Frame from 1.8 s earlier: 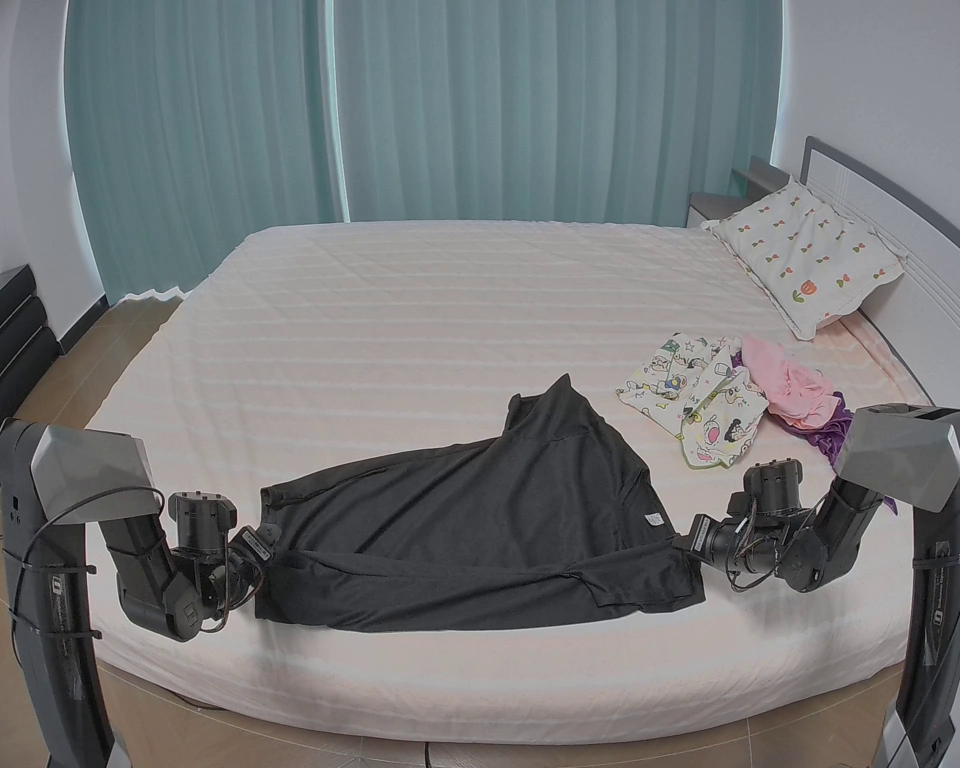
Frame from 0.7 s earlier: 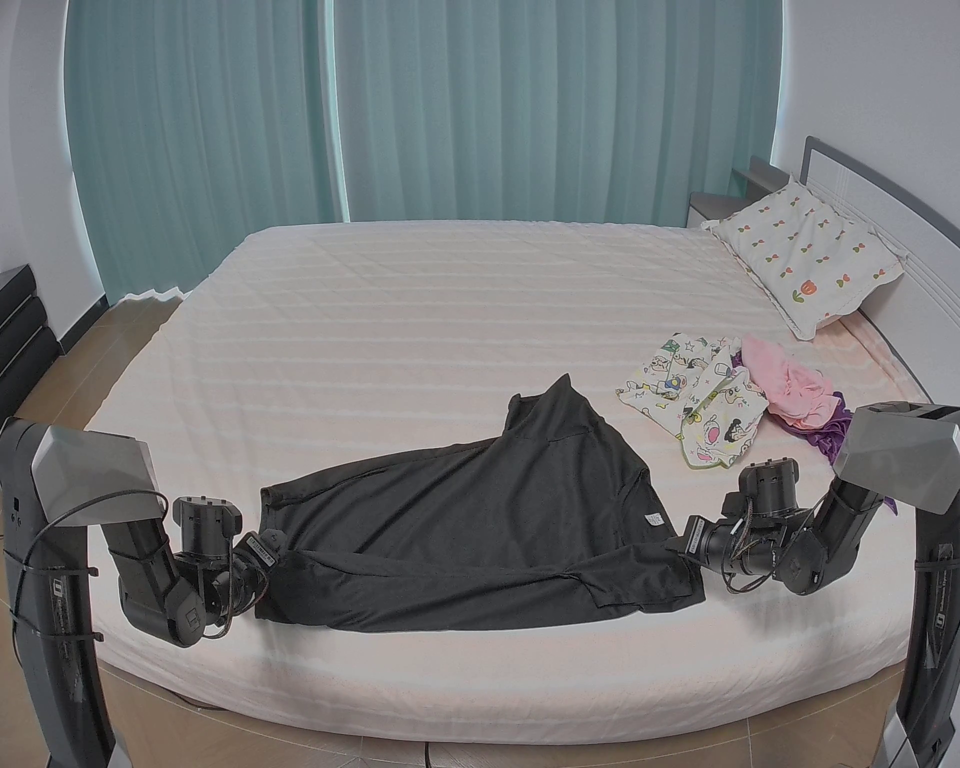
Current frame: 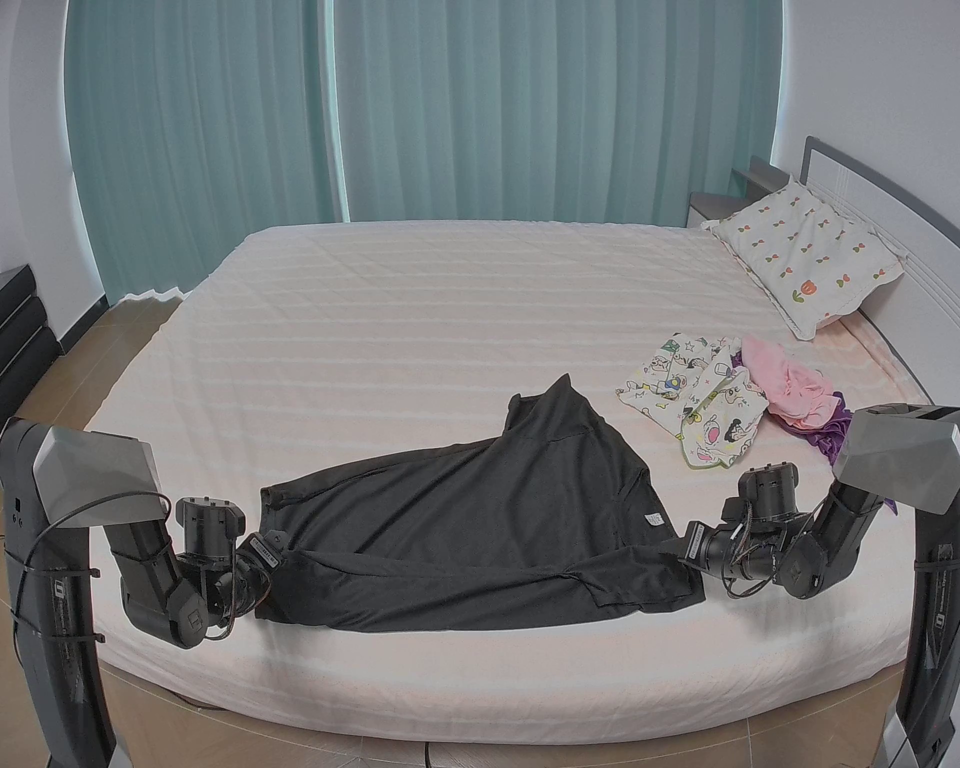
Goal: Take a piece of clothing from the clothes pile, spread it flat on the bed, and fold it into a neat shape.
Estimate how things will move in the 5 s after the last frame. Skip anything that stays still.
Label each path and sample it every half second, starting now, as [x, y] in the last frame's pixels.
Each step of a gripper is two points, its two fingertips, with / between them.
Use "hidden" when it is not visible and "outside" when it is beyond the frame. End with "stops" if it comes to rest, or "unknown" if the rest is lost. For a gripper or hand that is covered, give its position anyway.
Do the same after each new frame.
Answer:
robot's left gripper: [245, 581]/[284, 538] [245, 580]/[285, 538] [248, 571]/[288, 530] [238, 552]/[280, 515] [255, 538]/[303, 516] [263, 558]/[311, 538] [269, 540]/[271, 538] [261, 549]/[264, 547] [261, 550]/[264, 548] [261, 550]/[264, 548] [260, 558]/[263, 556]
robot's right gripper: [662, 545]/[677, 552] [657, 527]/[701, 549] [654, 524]/[698, 546] [651, 523]/[694, 545] [649, 528]/[693, 549] [649, 528]/[693, 550] [652, 524]/[695, 546] [645, 510]/[690, 530] [632, 542]/[676, 553] [650, 550]/[654, 551] [656, 506]/[658, 506]

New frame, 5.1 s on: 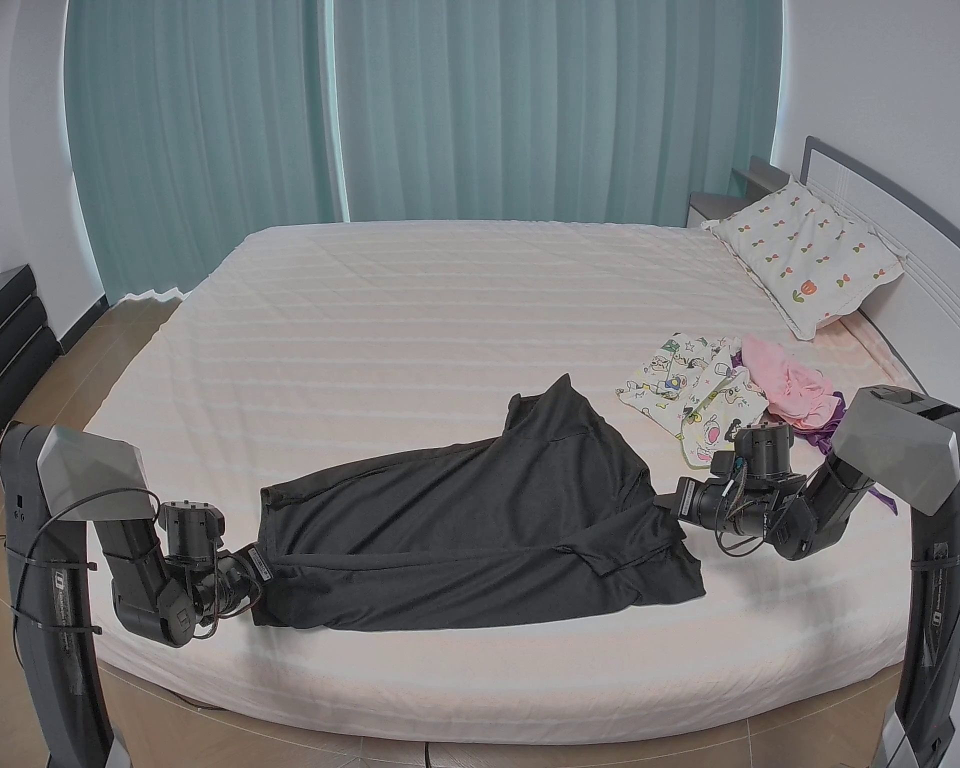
robot's left gripper: [260, 563]/[263, 562] [261, 559]/[264, 557] [240, 564]/[286, 535] [244, 553]/[278, 512] [240, 549]/[271, 506] [240, 549]/[271, 506] [240, 549]/[271, 506] [240, 548]/[271, 506] [239, 547]/[271, 505] [232, 560]/[275, 531] [253, 567]/[300, 543]
robot's right gripper: [657, 498]/[660, 499] [655, 494]/[658, 495] [637, 486]/[676, 508] [640, 489]/[678, 533] [621, 503]/[660, 542] [649, 523]/[651, 525] [659, 528]/[662, 530] [664, 553]/[668, 556] [648, 538]/[697, 576] [663, 515]/[705, 557] [659, 523]/[701, 564]

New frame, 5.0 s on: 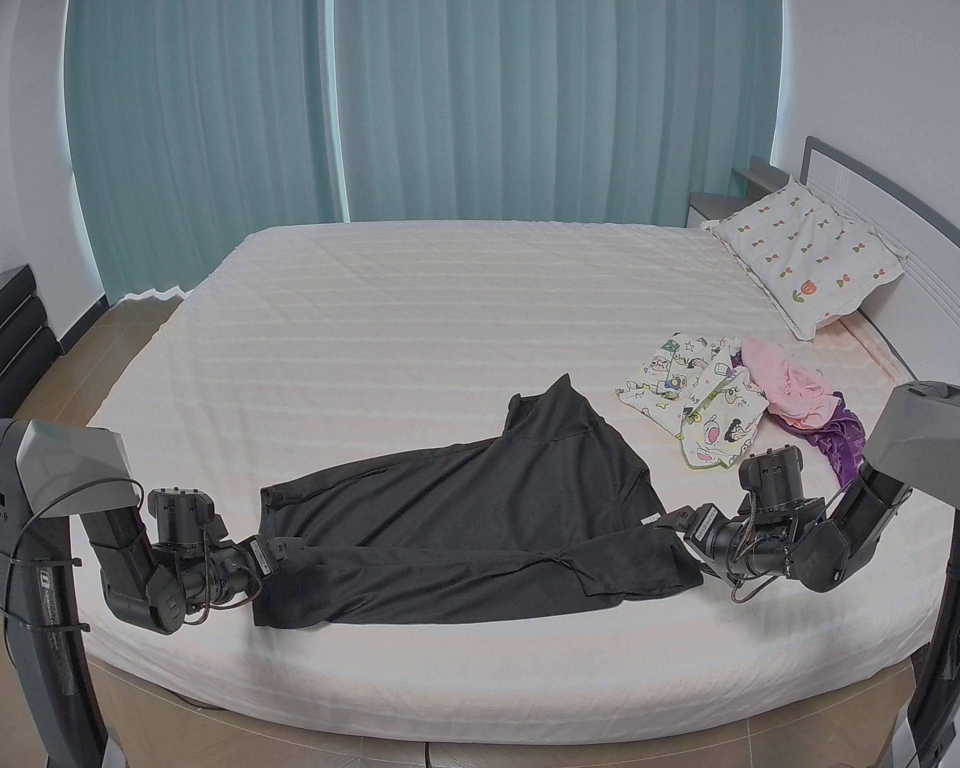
robot's left gripper: [253, 567]/[300, 543] [262, 554]/[288, 541] [255, 545]/[258, 543] stops
robot's right gripper: [659, 523]/[701, 564] [659, 523]/[701, 565] [661, 514]/[702, 556] [642, 510]/[688, 531] [632, 520]/[676, 527] [611, 518]/[656, 522] [628, 523]/[645, 525] [644, 501]/[647, 501] [622, 499]/[667, 509] [636, 505]/[651, 508] [649, 478]/[652, 479]

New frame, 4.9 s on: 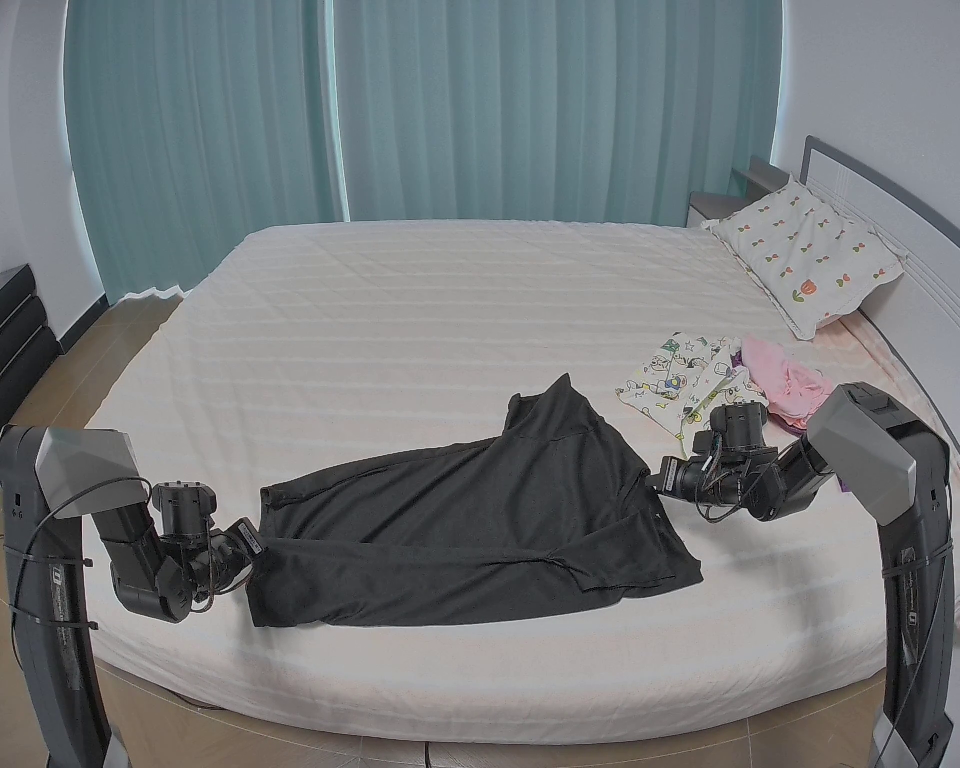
black T-shirt: [487, 525] [487, 525] [486, 525] [485, 522] [483, 520] [484, 537] [485, 560] [478, 574] [463, 578] stops
robot's left gripper: [254, 542]/[256, 540] [254, 544]/[256, 542] [254, 543]/[256, 541] [252, 544]/[255, 542] [237, 556]/[272, 528] [218, 533]/[253, 491] [216, 526]/[250, 483] [228, 532]/[263, 488] [232, 553]/[270, 512] [222, 565]/[266, 530] [221, 561]/[260, 530]
robot's right gripper: [649, 480]/[651, 481] [624, 499]/[666, 509] [639, 506]/[643, 506] [647, 487]/[650, 488] [635, 482]/[677, 497] [677, 473]/[715, 512] [683, 494]/[720, 537] [675, 503]/[713, 545] [673, 507]/[711, 549] stops

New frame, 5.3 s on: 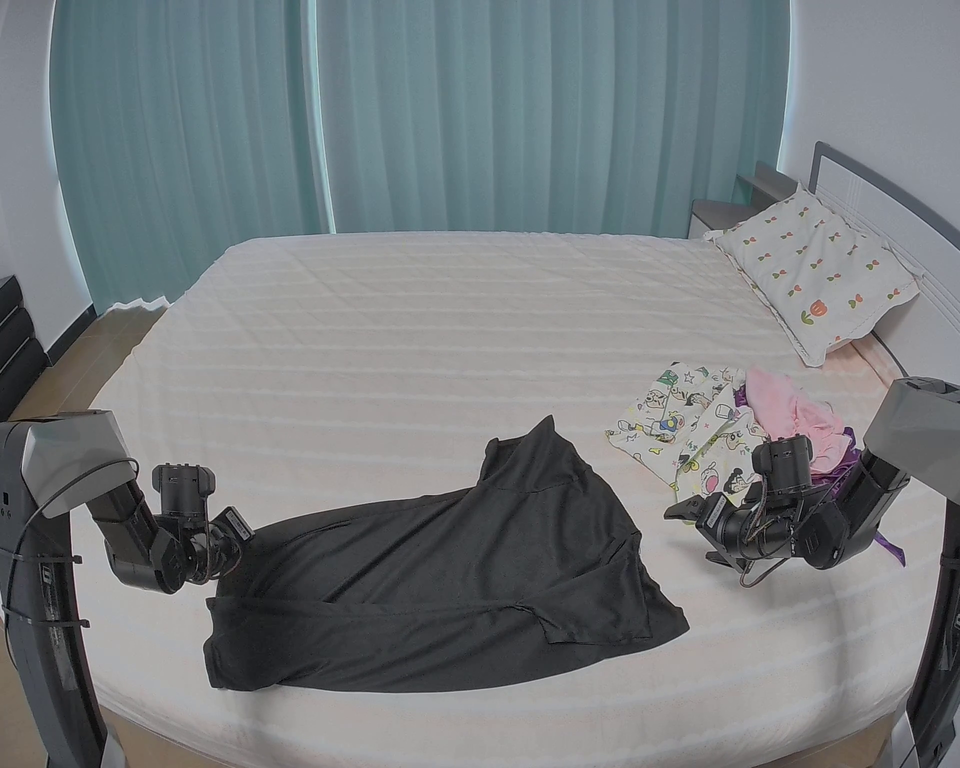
black T-shirt: [459, 582] [457, 580] [456, 579] [455, 578] [454, 578] [450, 567] stops
robot's left gripper: [235, 539]/[237, 537] [221, 519]/[223, 517] [217, 512]/[219, 509] [216, 514]/[218, 511] [217, 514]/[218, 511] [206, 499]/[208, 496] [197, 492]/[199, 489] [199, 496]/[201, 493] [199, 497]/[201, 494] [199, 497]/[201, 494] [192, 492]/[194, 489]
robot's right gripper: [668, 513]/[707, 553] [627, 459]/[673, 485] [569, 451]/[618, 461] [554, 472]/[603, 479] [586, 459]/[589, 460] [597, 442]/[600, 442] [578, 436]/[612, 446] [559, 444]/[605, 459] [556, 451]/[601, 464] [586, 449]/[588, 450] [606, 437]/[608, 438]

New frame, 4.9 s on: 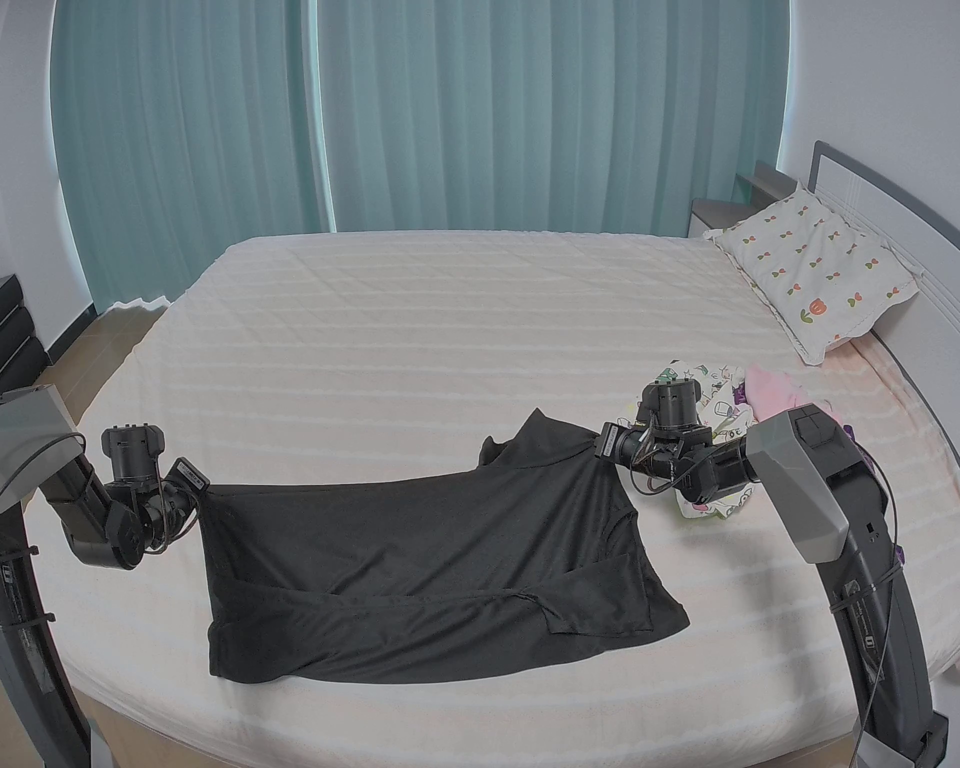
black T-shirt: [447, 564] [448, 565] [452, 580] [457, 591] stops
robot's left gripper: [195, 492]/[196, 489] [180, 503]/[182, 501] [186, 549]/[188, 546] [191, 596]/[203, 585] [173, 610]/[211, 570] [172, 579]/[194, 523] [178, 579]/[199, 522] [182, 582]/[204, 526] stops
robot's right gripper: [602, 440]/[605, 441] [612, 441]/[615, 442] [623, 475]/[626, 476] [624, 521]/[638, 524] [606, 486]/[653, 497] [581, 469]/[628, 483] [570, 474]/[618, 487] [561, 480]/[609, 492] [587, 495]/[590, 495] [613, 514]/[616, 515] [633, 538]/[636, 538]

